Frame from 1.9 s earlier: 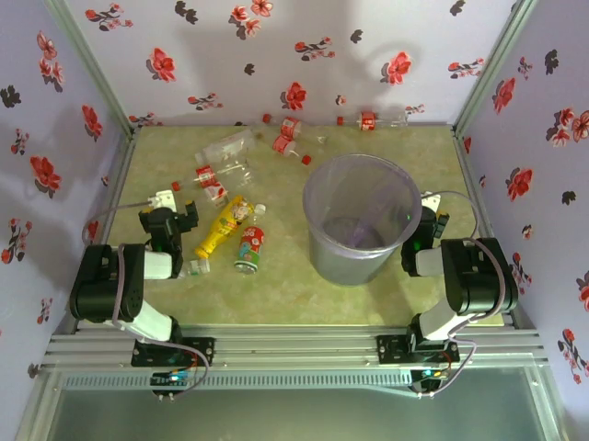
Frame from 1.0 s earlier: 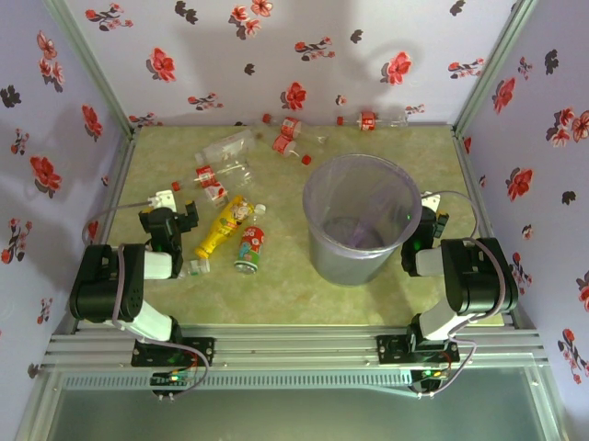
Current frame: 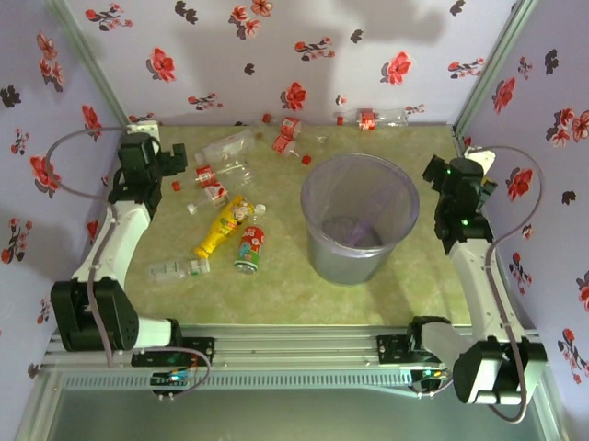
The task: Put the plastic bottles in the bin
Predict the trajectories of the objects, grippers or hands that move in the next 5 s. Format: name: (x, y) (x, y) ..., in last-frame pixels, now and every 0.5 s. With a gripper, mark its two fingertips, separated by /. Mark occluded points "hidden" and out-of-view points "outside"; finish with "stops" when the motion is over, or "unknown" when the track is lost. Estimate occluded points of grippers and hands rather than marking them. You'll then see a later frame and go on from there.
Qoo bottle with red and green label: (250, 243) (250, 243) (250, 243) (250, 243) (251, 242) (254, 234) (262, 208) (274, 184) (287, 160) (310, 174) (336, 197)
robot's left gripper: (137, 151)/(175, 147) (183, 157)/(214, 163) (220, 200)/(249, 206) (237, 249)/(262, 250) (243, 253)/(266, 254) (246, 255)/(263, 256) (253, 218)/(269, 220) (266, 183)/(281, 189) (278, 184)/(292, 192) (254, 182)/(286, 194) (182, 241)/(215, 228)
robot's right gripper: (444, 161)/(479, 178) (425, 194)/(462, 208) (411, 177)/(442, 187) (393, 191)/(412, 196) (395, 189)/(420, 194) (398, 175)/(425, 180) (368, 154)/(393, 155) (286, 142)/(311, 136) (274, 132)/(289, 130) (306, 103)/(319, 102) (343, 148)/(359, 143)

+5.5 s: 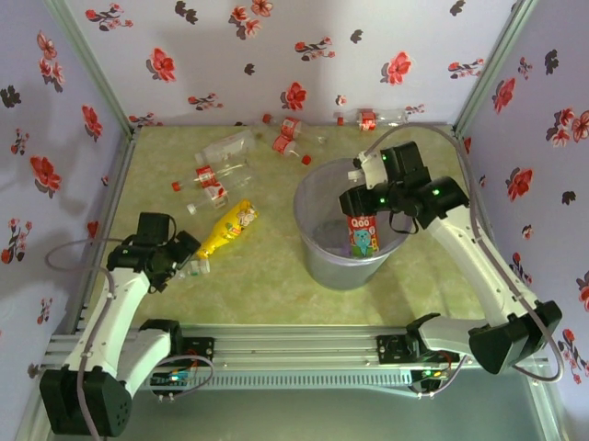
Qoo bottle with red and green label: (362, 220) (352, 230) (343, 239) (339, 243) stops
clear bottle with green label: (179, 269) (178, 270) (178, 270) (175, 255) (171, 229) (187, 193) (242, 188) (255, 188) (259, 186) (259, 186) (270, 166)
robot's left gripper: (168, 274)/(191, 247) (168, 279)/(183, 248) (170, 277)/(183, 246) (172, 282)/(182, 259) (166, 258)/(175, 241) (183, 194)/(196, 184) (240, 179)/(254, 179) (256, 181)/(270, 186) (261, 178)/(275, 184) (261, 177)/(275, 182) (244, 174)/(271, 185)
robot's right gripper: (343, 201)/(358, 196) (336, 209)/(351, 203) (332, 210)/(355, 202) (336, 198)/(360, 188) (340, 186)/(366, 179) (321, 165)/(347, 160) (272, 160)/(298, 155) (251, 162)/(275, 159) (248, 164)/(268, 162) (250, 162)/(265, 161) (266, 144)/(280, 144)

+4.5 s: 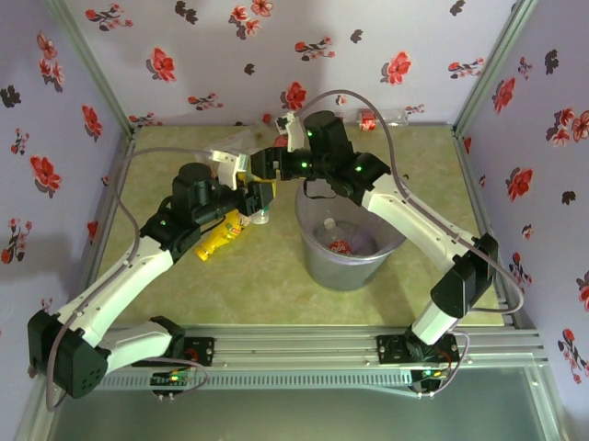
clear bottle with green label: (259, 186) (270, 166) (320, 135) (340, 190) (343, 222) (335, 235) (327, 238) (322, 240) stops
yellow bottle: (228, 228) (228, 228) (228, 228) (228, 228) (228, 228) (229, 228) (230, 230) (232, 231) (235, 231) (231, 229) (233, 202)
robot's left gripper: (261, 177)/(275, 182) (245, 173)/(271, 185) (226, 192)/(255, 195) (217, 209)/(249, 212) (217, 215)/(249, 220) (218, 221)/(248, 226) (218, 225)/(248, 231) (213, 229)/(244, 234) (215, 247)/(239, 248) (223, 252)/(235, 252) (227, 228)/(239, 229)
robot's right gripper: (250, 163)/(265, 161) (265, 144)/(279, 145) (317, 112)/(332, 113) (346, 163)/(363, 164) (331, 207)/(347, 209) (328, 216)/(344, 219) (325, 216)/(349, 220) (334, 198)/(358, 200) (339, 191)/(364, 194) (339, 188)/(364, 190) (340, 181)/(364, 184)

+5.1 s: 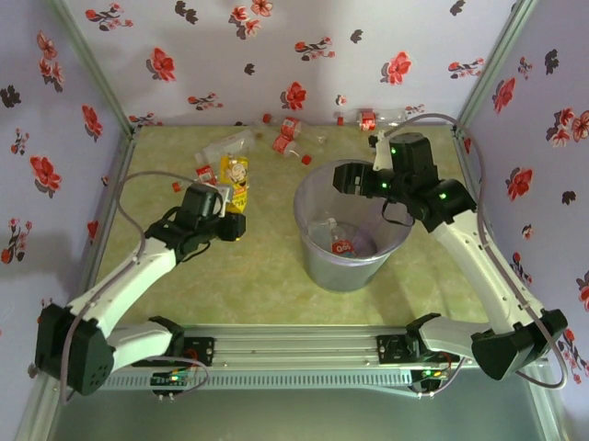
translucent grey bin: (351, 223) (351, 223) (351, 223) (351, 223) (358, 224) (392, 230) (412, 238) (412, 238) (412, 238) (405, 249) (387, 232)
Qoo bottle with red and green label: (342, 245) (342, 245) (342, 245) (342, 245) (346, 245) (369, 247) (395, 257) (395, 257) (395, 257) (390, 269) (375, 254)
clear bottle with green label: (322, 240) (322, 240) (322, 240) (322, 240) (327, 240) (351, 241) (376, 252) (376, 252) (376, 252) (370, 263) (354, 248)
yellow bottle: (234, 195) (252, 182) (258, 180) (258, 179) (276, 165) (343, 147) (358, 164) (394, 190) (406, 232) (387, 251) (364, 232)
robot's left gripper: (231, 221)/(242, 222) (251, 209)/(262, 213) (257, 206)/(267, 211) (258, 206)/(268, 210) (248, 203)/(275, 214) (246, 205)/(274, 214) (246, 207)/(275, 214) (244, 208)/(272, 213) (243, 207)/(271, 211) (241, 206)/(270, 210) (237, 205)/(266, 208)
robot's right gripper: (336, 175)/(360, 177) (278, 159)/(304, 153) (247, 160)/(272, 154) (247, 156)/(263, 154) (256, 140)/(273, 136) (343, 125)/(364, 122) (341, 127)/(361, 124) (408, 126)/(434, 125) (394, 203)/(417, 204) (377, 224)/(397, 226) (358, 206)/(375, 209)

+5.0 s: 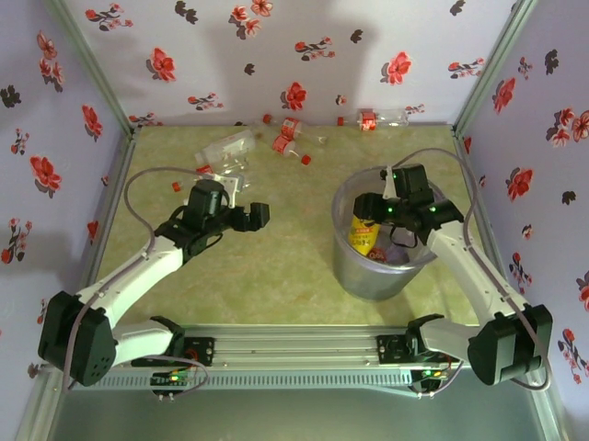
translucent grey bin: (387, 232) (379, 222) (370, 213) stops
Qoo bottle with red and green label: (375, 254) (367, 245) (359, 237) stops
clear bottle with green label: (354, 248) (347, 238) (339, 227) stops
yellow bottle: (364, 232) (357, 222) (350, 212) (357, 216) (364, 220) stops
white-capped bottle with red and white label: (222, 187) (222, 187) (222, 187) (222, 187) (222, 187) (222, 188) (222, 190) (224, 192) (226, 193) (231, 187) (244, 175)
robot's left gripper: (237, 205)/(266, 208) (231, 206)/(260, 208) (221, 209)/(251, 209) (217, 210)/(247, 208) (209, 203)/(240, 200) (188, 183)/(220, 184) (204, 182)/(232, 190) (205, 193)/(232, 200) (204, 211)/(232, 216) (207, 214)/(226, 217) (213, 206)/(228, 209)
robot's right gripper: (358, 206)/(376, 210) (339, 190)/(356, 193) (339, 181)/(364, 184) (350, 182)/(374, 184) (350, 191)/(371, 193) (358, 182)/(384, 185) (366, 179)/(392, 182) stops

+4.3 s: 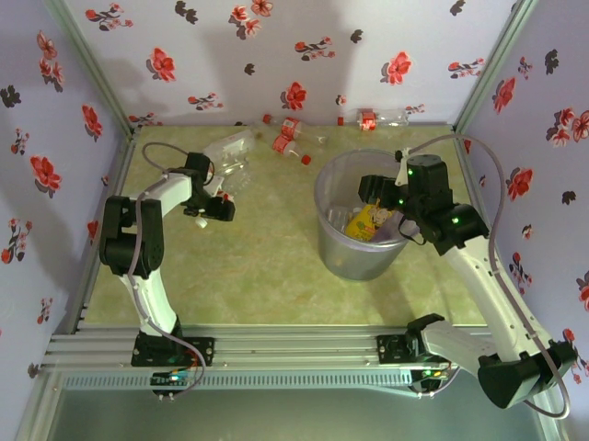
white-capped bottle with red and white label: (226, 192) (239, 180) (251, 168) (263, 156) (267, 157) (272, 153) (293, 134) (372, 128) (375, 179) (367, 201) (360, 210)
robot's left gripper: (205, 214)/(229, 217) (210, 211)/(225, 214) (230, 193)/(246, 197) (246, 184)/(261, 189) (252, 189)/(267, 193) (250, 188)/(269, 193) (233, 181)/(265, 189) (214, 178)/(247, 183) (185, 166)/(217, 166) (183, 160)/(213, 163) (191, 161)/(219, 168)
robot's right gripper: (366, 182)/(392, 186) (367, 182)/(393, 185) (352, 164)/(378, 166) (285, 143)/(313, 142) (264, 142)/(287, 142) (266, 140)/(280, 139) (296, 113)/(310, 115) (397, 95)/(411, 100) (388, 160)/(401, 164) (370, 185)/(383, 191) (366, 188)/(387, 199)

